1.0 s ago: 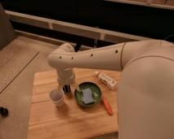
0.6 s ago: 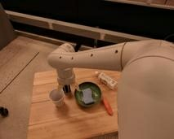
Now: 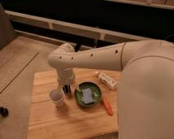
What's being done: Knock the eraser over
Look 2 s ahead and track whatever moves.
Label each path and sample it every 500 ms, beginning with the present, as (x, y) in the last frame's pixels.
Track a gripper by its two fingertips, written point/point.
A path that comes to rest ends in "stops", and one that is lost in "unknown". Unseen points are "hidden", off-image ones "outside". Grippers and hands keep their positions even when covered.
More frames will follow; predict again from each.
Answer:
robot's right gripper: (60, 91)/(77, 89) (60, 91)/(77, 89) (61, 91)/(77, 89) (66, 83)/(69, 82) (66, 84)/(67, 84)

